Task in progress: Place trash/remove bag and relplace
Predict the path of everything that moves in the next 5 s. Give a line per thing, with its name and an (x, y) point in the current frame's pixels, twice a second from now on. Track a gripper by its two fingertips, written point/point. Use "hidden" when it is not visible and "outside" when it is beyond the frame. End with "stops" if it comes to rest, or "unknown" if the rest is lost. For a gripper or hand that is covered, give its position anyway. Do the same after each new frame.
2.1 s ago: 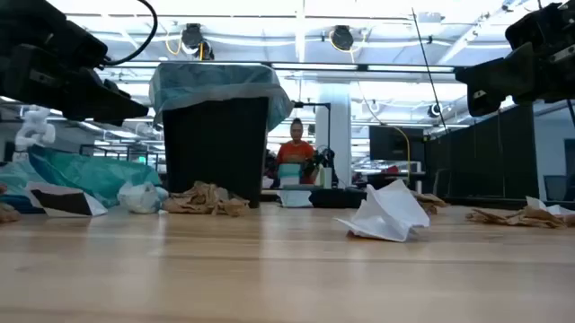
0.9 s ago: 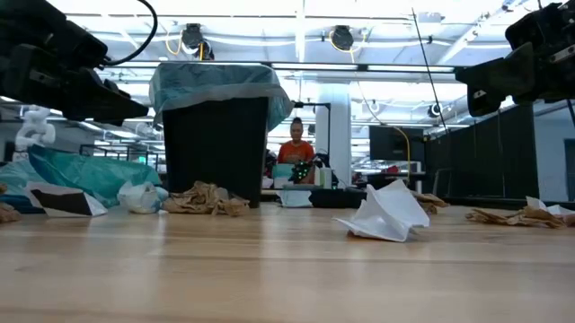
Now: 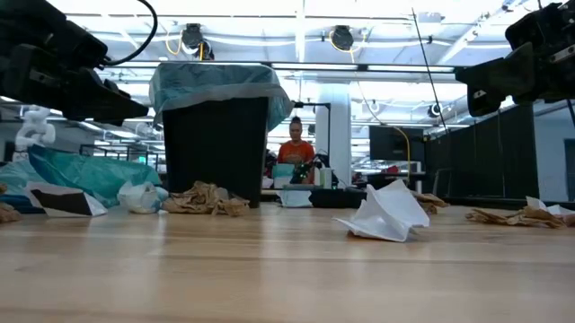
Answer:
robot's left gripper: (147, 117)/(145, 116) (147, 117)/(145, 116) (147, 117)/(145, 116) (147, 117)/(145, 116) (147, 117)/(145, 116) (147, 117)/(145, 116) (147, 117)/(145, 116) (147, 116)/(145, 116) (148, 111)/(147, 109) (150, 100)/(149, 99) (149, 88)/(149, 88)

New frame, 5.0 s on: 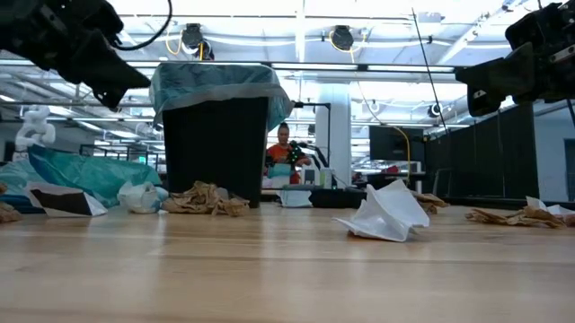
crumpled white and blue wrapper: (142, 197) (142, 197) (142, 197) (142, 197) (145, 197) (158, 197) (164, 197) (166, 198) (174, 199) (172, 201) (171, 134)
crumpled brown paper: (206, 200) (206, 200) (206, 200) (206, 200) (208, 200) (213, 201) (213, 201) (216, 201) (225, 201) (240, 202) (243, 202)
robot's left gripper: (149, 88)/(149, 88) (149, 96)/(149, 96) (143, 126)/(143, 125) (144, 147)/(152, 140) (137, 186)/(150, 182) (133, 208)/(147, 205) (158, 161)/(172, 160) (162, 184)/(176, 186) (164, 198)/(178, 201) (173, 199)/(173, 199) (167, 127)/(167, 127)

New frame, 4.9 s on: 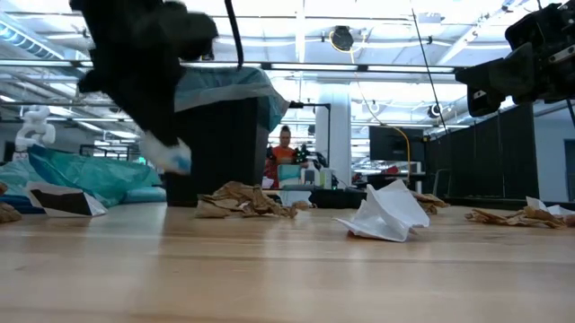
crumpled white and blue wrapper: (167, 153) (189, 58) (214, 32) (221, 39) hidden hidden hidden hidden hidden hidden hidden
robot's left gripper: (170, 146)/(170, 146) (191, 53)/(191, 53) (212, 26)/(212, 26) (217, 30)/(221, 30) (217, 60)/(228, 62) (210, 56)/(220, 54) (177, 56)/(181, 50) (157, 86)/(159, 78) (68, 103)/(75, 95) (81, 118)/(92, 113) (66, 123)/(84, 116)

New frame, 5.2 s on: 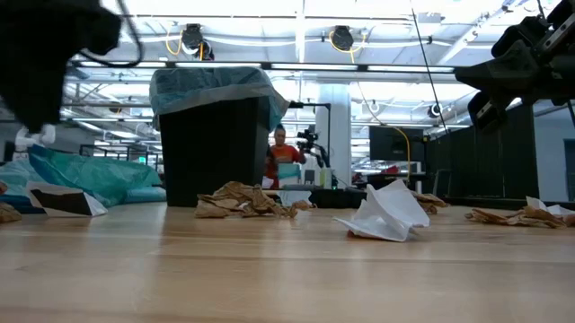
crumpled brown paper: (4, 207) (13, 206) (23, 205) (46, 186) (92, 124) (137, 72) (171, 66) (205, 61) hidden hidden hidden
black and white paper: (66, 200) (79, 200) (93, 199) (104, 199) (110, 199) stops
robot's left gripper: (35, 132)/(54, 126) outside outside (16, 193)/(16, 193) (79, 121)/(79, 121) (138, 39)/(138, 39) outside (210, 42)/(210, 41) (213, 61)/(219, 58) (210, 10)/outside (137, 54)/(142, 44)
robot's right gripper: (456, 80)/(456, 80) (456, 80)/(456, 80) (456, 80)/(456, 80) (455, 83)/(455, 83) (463, 143)/(463, 143) (493, 165)/(493, 165) (478, 146)/(478, 146) (444, 131)/(444, 131) (438, 131)/(438, 131) (445, 134)/(445, 134) (427, 144)/(427, 145)

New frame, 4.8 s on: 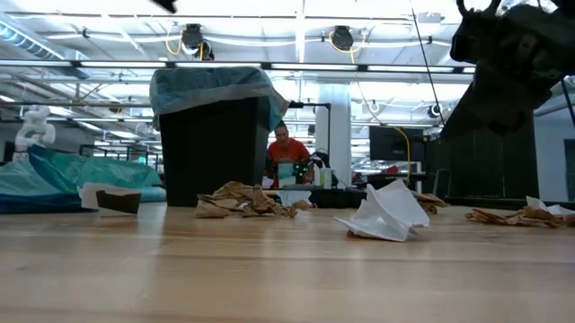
small pale paper wad: hidden hidden hidden hidden hidden (279, 6) (243, 28) (227, 59) hidden hidden hidden
robot's left gripper: (173, 13)/(177, 1) (106, 104)/(113, 94) (104, 112)/(112, 102) (107, 111)/(115, 101) (110, 110)/(116, 101) (116, 108)/(121, 101) (126, 102)/(131, 95) (126, 102)/(132, 95) (127, 101)/(133, 93) (130, 108)/(137, 101) (133, 114)/(140, 107)
robot's right gripper: (441, 139)/(441, 139) (408, 149)/(412, 155) (390, 180)/(393, 181) (392, 216)/(394, 213) (363, 178)/(363, 178) (283, 1)/(283, 1) (240, 22)/(241, 22) (224, 46)/(229, 50) (260, 54)/(265, 60) (386, 48)/(386, 54) (520, 104)/(522, 107)

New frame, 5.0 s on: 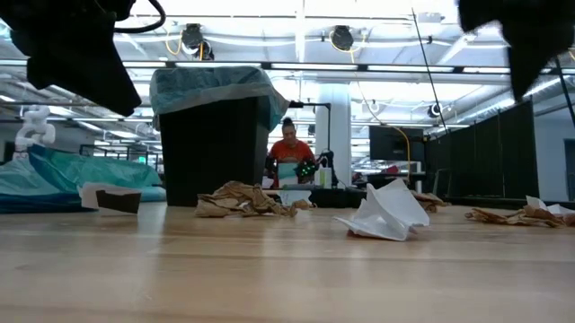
crumpled brown paper: (518, 217) (518, 217) (489, 217) (460, 218) (431, 218) stops
white paper scrap: (553, 210) (553, 210) (543, 211) (533, 211) (524, 212) (524, 212) (525, 211) (471, 164) (383, 99) (306, 72) (242, 58)
robot's left gripper: (133, 114)/(140, 107) (134, 113)/(141, 105) (144, 110)/(153, 100) (152, 111)/(161, 101) (152, 112)/(160, 102) (152, 112)/(160, 102) (152, 112)/(160, 102) (152, 112)/(160, 103) (154, 112)/(161, 103) (165, 115)/(172, 108) (166, 116)/(173, 110)
robot's right gripper: (520, 104)/(522, 107) (573, 192)/(569, 189) (558, 235)/(551, 233) (506, 190)/(506, 190) (517, 176)/(517, 176) (505, 182)/(505, 186) (505, 219)/(505, 218) (474, 204)/(474, 204) (341, 67)/(341, 67) outside (226, 41)/(227, 42)

